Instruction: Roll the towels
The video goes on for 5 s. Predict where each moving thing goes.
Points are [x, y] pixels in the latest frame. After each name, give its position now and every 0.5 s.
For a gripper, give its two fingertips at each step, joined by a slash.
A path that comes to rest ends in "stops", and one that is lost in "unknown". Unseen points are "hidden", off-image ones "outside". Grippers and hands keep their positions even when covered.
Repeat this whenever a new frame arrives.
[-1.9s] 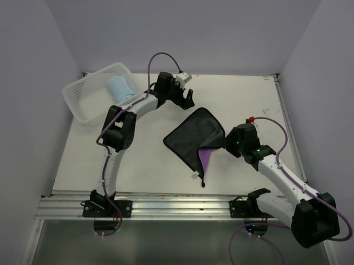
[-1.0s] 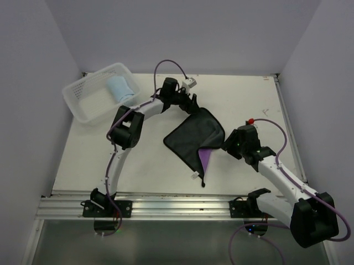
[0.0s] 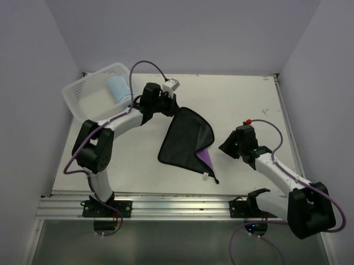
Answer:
purple and dark grey towel: [186, 141] [179, 147] [179, 148] [179, 148] [180, 144] [182, 137] [190, 136] [192, 138] [191, 141] [191, 146] [191, 150]
robot's left gripper: [181, 111]/[181, 111] [163, 120]/[163, 120] [162, 121]/[162, 121] [162, 121]/[162, 121] [160, 118]/[160, 118] [162, 112]/[162, 112] [161, 116]/[163, 117] [164, 115]/[172, 117] [173, 104]/[183, 105] [161, 120]/[169, 120] [165, 143]/[167, 143]
robot's right gripper: [220, 148]/[223, 150] [209, 136]/[212, 138] [198, 132]/[203, 134] [197, 132]/[197, 132] [201, 130]/[201, 130] [205, 108]/[205, 108] [214, 111]/[214, 111] [215, 121]/[215, 121] [216, 131]/[216, 131] [212, 136]/[212, 136] [209, 144]/[209, 144]

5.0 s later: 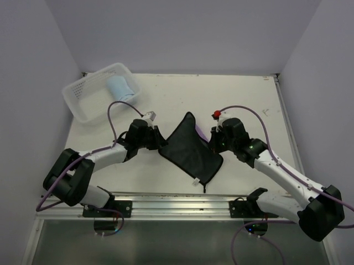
purple and dark grey towel: [191, 151] [192, 155] [192, 159] [184, 165] [180, 168] stops
robot's left gripper: [166, 143]/[167, 143] [165, 149]/[165, 149] [166, 146]/[167, 146] [167, 144]/[167, 144] [167, 144]/[167, 144] [164, 144]/[165, 144] [160, 141]/[161, 141] [159, 151]/[159, 151] stops
robot's right gripper: [209, 144]/[209, 144] [208, 156]/[208, 156] [205, 163]/[205, 163] [194, 176]/[194, 176] [181, 187]/[181, 187] [172, 188]/[178, 183] [171, 157]/[175, 155] [173, 160]/[177, 158] [175, 158]/[176, 157] [176, 157]/[176, 157] [176, 153]/[177, 153]

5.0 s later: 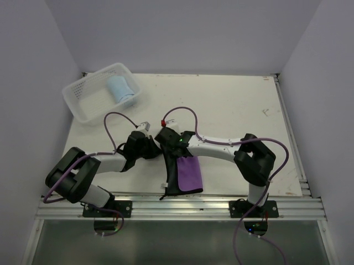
purple and dark grey towel: [182, 167] [182, 167] [180, 167] [179, 167] [178, 167] [176, 166] [176, 165] [176, 165] [177, 164] [177, 163] [176, 161]
robot's left gripper: [161, 151]/[161, 151] [161, 151]/[161, 151] [160, 152]/[160, 151] [158, 152]/[159, 152] [157, 152]/[157, 152] [156, 147]/[157, 147] [159, 144]/[160, 144] [165, 139]/[166, 139] [165, 141]/[166, 141] [165, 139]/[166, 139] [166, 136]/[166, 136]
robot's right gripper: [176, 153]/[177, 153] [176, 153]/[176, 153] [170, 152]/[170, 152] [166, 153]/[166, 153] [167, 156]/[167, 156] [163, 155]/[164, 155] [162, 152]/[169, 152] [167, 162]/[171, 160] [172, 182]/[176, 180] [169, 185]/[172, 183] [168, 186]/[170, 184]

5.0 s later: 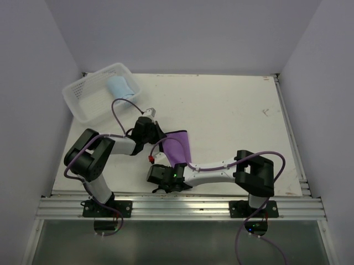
robot's right gripper: [168, 186]/[170, 184] [169, 184]/[170, 184] [168, 182]/[168, 182] [163, 181]/[163, 181] [158, 182]/[158, 182] [156, 182]/[160, 180] [179, 179]/[179, 179] [183, 183]/[183, 183] [183, 177]/[183, 177] [174, 183]/[174, 183] [181, 180]/[181, 180]

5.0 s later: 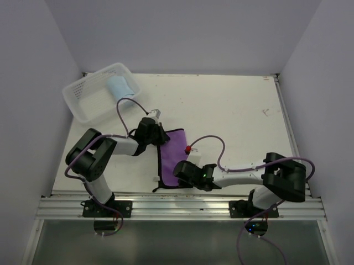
purple and dark grey towel: [173, 159] [176, 156] [176, 154] [179, 158] [182, 162] [182, 165] [180, 165] [180, 165] [181, 165] [187, 165] [190, 161]
robot's left gripper: [169, 138]/[169, 138] [161, 143]/[161, 143] [156, 148]/[156, 148] [156, 156]/[156, 156] [160, 160]/[160, 160] [161, 165]/[162, 165] [159, 165]/[161, 165] [158, 161]/[163, 161] [154, 131]/[166, 133] [137, 125]/[158, 129] [129, 125]/[150, 128]
robot's right gripper: [179, 181]/[179, 181] [192, 168]/[192, 168] [195, 160]/[195, 160] [190, 148]/[191, 148] [202, 152]/[206, 152] [209, 162]/[215, 163] [209, 165]/[214, 166] [208, 166]/[213, 167] [209, 165]/[210, 165] [217, 166]/[217, 166] [217, 152]/[217, 152]

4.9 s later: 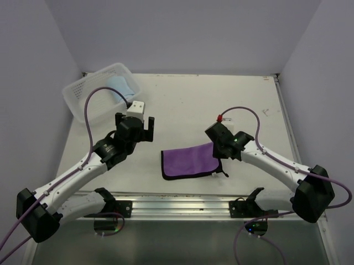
purple and dark grey towel: [191, 161] [185, 161] [179, 161] [177, 164] [172, 165] [170, 167] [169, 169] [172, 167] stops
robot's left gripper: [129, 125]/[150, 128] [128, 124]/[149, 127] [128, 124]/[149, 127] [128, 124]/[149, 127] [128, 124]/[149, 127] [128, 124]/[149, 127] [141, 126]/[147, 126] [143, 151]/[143, 151] [149, 156]/[149, 156] [154, 158]/[154, 158] [153, 157]/[153, 157]
robot's right gripper: [219, 154]/[219, 154] [204, 148]/[204, 148] [190, 149]/[190, 149] [173, 157]/[173, 157] [165, 159]/[165, 159] [160, 163]/[160, 163] [161, 165]/[161, 165] [166, 165]/[166, 165] [166, 163]/[166, 163] [164, 163]/[164, 163] [163, 165]/[163, 165]

